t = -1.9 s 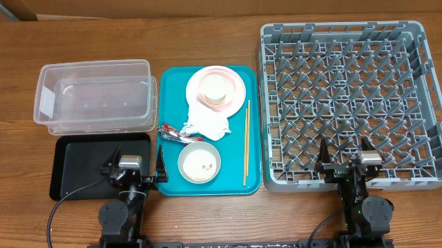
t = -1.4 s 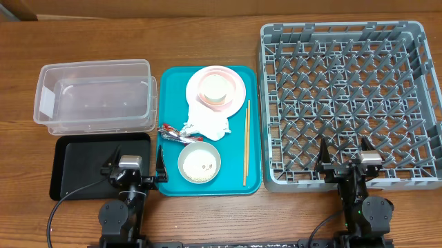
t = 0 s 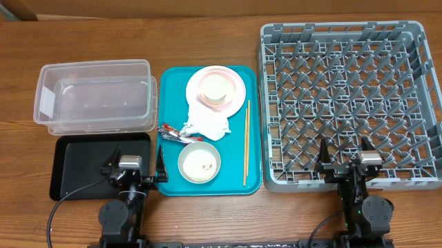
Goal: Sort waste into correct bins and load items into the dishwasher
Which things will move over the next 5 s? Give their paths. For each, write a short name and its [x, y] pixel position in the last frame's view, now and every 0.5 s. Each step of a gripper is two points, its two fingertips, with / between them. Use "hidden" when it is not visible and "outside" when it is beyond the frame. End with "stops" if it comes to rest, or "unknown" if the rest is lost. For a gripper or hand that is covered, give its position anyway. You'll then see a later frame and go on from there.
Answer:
robot's left gripper: [121, 145]/[159, 146] [121, 145]/[159, 146] [121, 145]/[159, 146] [122, 144]/[159, 145] [123, 139]/[162, 145] [124, 101]/[167, 115] [142, 88]/[178, 89] [171, 102]/[171, 102] [204, 109]/[204, 109] [207, 113]/[231, 115] [207, 120]/[230, 121]

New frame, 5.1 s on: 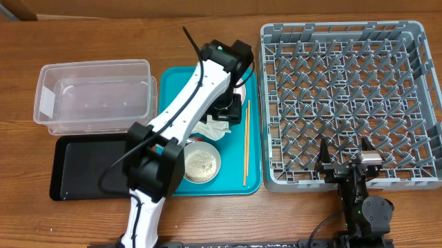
crumpled white napkin: [207, 122] [207, 122] [207, 122] [207, 122] [207, 122] [208, 123] [209, 123] [208, 125] hidden hidden [192, 66]
red foil wrapper: [180, 134] [180, 134] hidden [180, 134] [180, 134] hidden hidden [176, 146] hidden hidden [176, 146]
robot's left gripper: [207, 123]/[230, 124] [202, 125]/[223, 127] [206, 125]/[227, 127] [205, 122]/[232, 121] [191, 128]/[215, 122] [189, 141]/[215, 136] [191, 140]/[214, 135] [194, 123]/[220, 119] [191, 132]/[218, 129] [193, 131]/[208, 129] [197, 115]/[197, 115]

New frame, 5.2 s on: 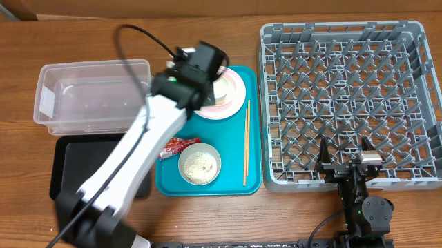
crumpled white napkin: [192, 66] [91, 63] [113, 110] [116, 115] stops
robot's left gripper: [187, 90]/[187, 90] [107, 95]/[108, 95] [102, 114]/[117, 104] [104, 110]/[132, 92] [129, 107]/[129, 106] [203, 137]/[204, 137] [231, 173]/[231, 173] [220, 169]/[227, 171] [216, 169]/[223, 170] [216, 168]/[222, 169] [208, 163]/[214, 163]

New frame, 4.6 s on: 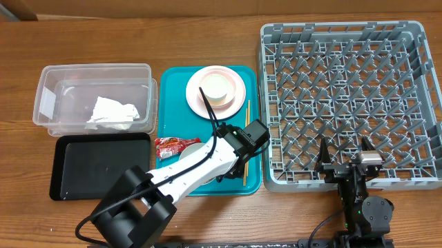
red foil wrapper: [176, 146] hidden hidden [173, 143] [173, 144] [173, 145] [173, 140] [183, 134] [173, 138] [169, 141] [169, 141]
small grey bowl: [200, 164] [194, 162] [190, 161] stops
robot's left gripper: [216, 168]/[222, 169] [206, 156]/[212, 157] [195, 140]/[206, 140] [187, 131]/[203, 134] [185, 134]/[200, 137] [193, 134]/[194, 134] [188, 125]/[188, 125] [177, 103]/[177, 103] [187, 111]/[187, 111] [176, 115]/[192, 115] [163, 128]/[180, 128]

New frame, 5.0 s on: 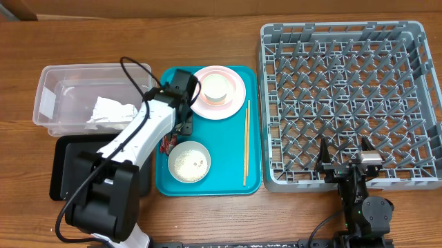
red foil wrapper: [169, 141] [171, 141] [172, 127] [144, 99] [113, 107] [107, 108] stops
robot's left gripper: [163, 128]/[180, 128] [168, 136]/[178, 136] [170, 131]/[170, 131] [143, 78]/[143, 78] [98, 104]/[101, 102] [96, 115]/[107, 105] [138, 101]/[138, 101] [208, 135]/[208, 135] [218, 162]/[222, 162] [212, 157]/[220, 157] [209, 161]/[219, 161]

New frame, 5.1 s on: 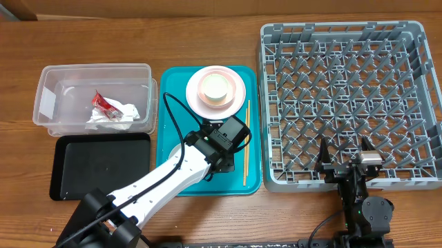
small grey bowl: [189, 162] [189, 162] [188, 162] [187, 162] [185, 162] [183, 163] [178, 149] [148, 141] [127, 141] [109, 145] [99, 148]
white rice: hidden hidden [189, 166] [189, 166] [187, 166] [184, 167] [179, 153] [149, 145] [125, 147] [109, 161] [103, 174]
robot's left gripper: [209, 161]/[219, 161] [208, 161]/[218, 160] [205, 160]/[209, 160] [207, 161]/[208, 161] [207, 162]/[207, 162] [204, 162]/[204, 162] [200, 149]/[201, 149] [166, 134]/[166, 134] [129, 125]/[129, 125] [111, 140]/[111, 140] [90, 144]/[90, 144]

